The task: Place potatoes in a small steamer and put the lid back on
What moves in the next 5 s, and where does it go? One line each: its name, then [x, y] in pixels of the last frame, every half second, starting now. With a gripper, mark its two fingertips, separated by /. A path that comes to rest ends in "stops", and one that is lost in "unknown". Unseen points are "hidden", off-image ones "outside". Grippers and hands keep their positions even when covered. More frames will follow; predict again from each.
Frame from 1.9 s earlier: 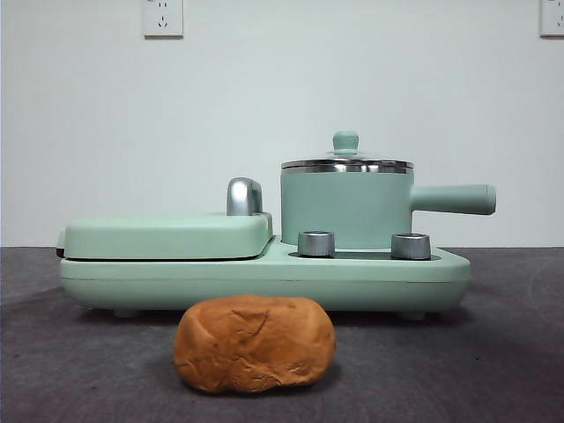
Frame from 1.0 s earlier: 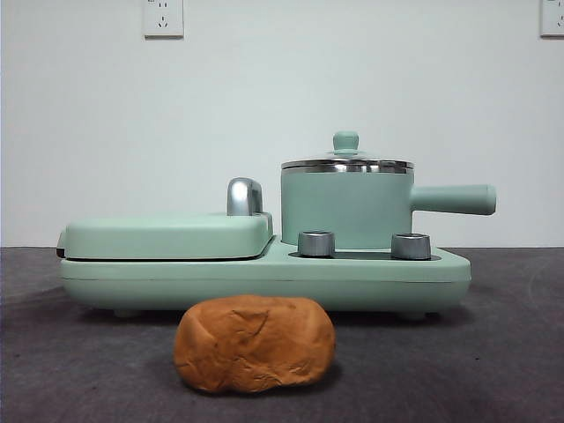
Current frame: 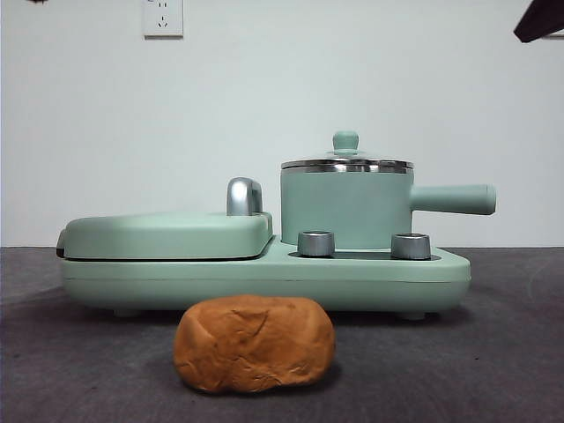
glass lid with green knob: [346, 156] [346, 156] [346, 156] [346, 156] [346, 156] [346, 156] [346, 156] [346, 155] [344, 147] [331, 106] [284, 61]
left gripper: [39, 2]/[47, 0] [46, 10]/[54, 6] [124, 23]/[133, 18] [235, 78]/[260, 69] [303, 115]/[333, 106] [331, 130]/[362, 123] [339, 148]/[368, 141] [344, 146]/[365, 141] [341, 134]/[362, 129] [329, 89]/[351, 82] [286, 40]/[308, 32]
right gripper: [516, 34]/[524, 41] [519, 49]/[546, 51] [518, 49]/[546, 51] [512, 43]/[542, 45] [510, 41]/[541, 43] stops

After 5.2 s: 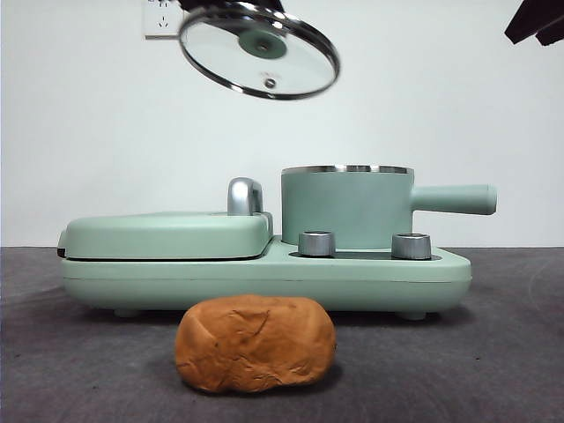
glass lid with green knob: [261, 49] [160, 63] [69, 45] [58, 34] [58, 34] [58, 34] [59, 32] [60, 31] [63, 27] [68, 22] [69, 21]
brown potato: [254, 344] [254, 344] [254, 344] [254, 344] [241, 333] [257, 247] [304, 125] [344, 85] [344, 136] hidden hidden
left gripper: [264, 26]/[287, 18] [169, 42]/[193, 34] [77, 24]/[104, 18] [62, 7]/[89, 1] [62, 7]/[89, 1] [62, 7]/[89, 1] [63, 6]/[90, 1] [64, 5]/[91, 0] outside outside outside
right gripper: [509, 39]/[540, 43] [459, 69]/[484, 81] [375, 155]/[396, 160] [297, 279]/[323, 266] [258, 346]/[283, 326] [268, 269]/[297, 262] [302, 127]/[339, 142] [335, 79]/[371, 98] [336, 136]/[369, 144] [338, 180]/[366, 182] [335, 195]/[367, 195]

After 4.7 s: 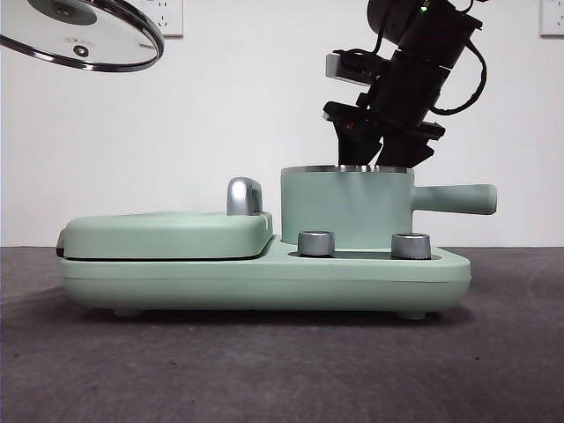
glass lid with green knob: [69, 21] [69, 21] [66, 25] [68, 30] [129, 44] [212, 72] [291, 108] [336, 141] [345, 150] [349, 155] [346, 156]
left gripper: outside outside outside [73, 4]/[99, 1] [137, 20]/[161, 15] [218, 51]/[240, 44] [290, 92]/[311, 84] [331, 127]/[352, 120] [341, 138]/[362, 132] [345, 146]/[366, 140] [343, 148]/[364, 143]
right gripper: [341, 195]/[367, 195] [332, 192]/[367, 193] [345, 76]/[388, 93] [406, 69]/[457, 85] [500, 69]/[525, 87] outside outside outside outside outside outside

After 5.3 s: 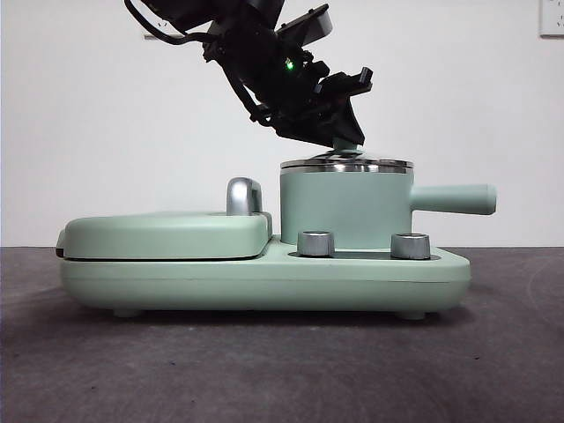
left gripper: [343, 148]/[364, 143] [320, 125]/[345, 117] [260, 66]/[286, 54] [177, 47]/[205, 30] [92, 60]/[122, 37] [48, 86]/[77, 65] [54, 82]/[61, 72] [35, 72]/[40, 63] outside outside outside
right gripper: outside outside outside [476, 73]/[528, 84] [390, 105]/[442, 115] [373, 87]/[420, 99] [388, 82]/[397, 88] stops

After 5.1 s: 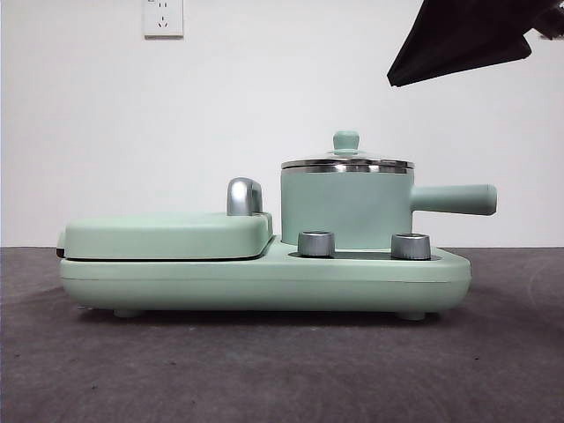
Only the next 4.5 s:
right gripper: [388, 80]/[395, 85] [515, 80]/[522, 85] outside outside outside outside outside outside outside outside

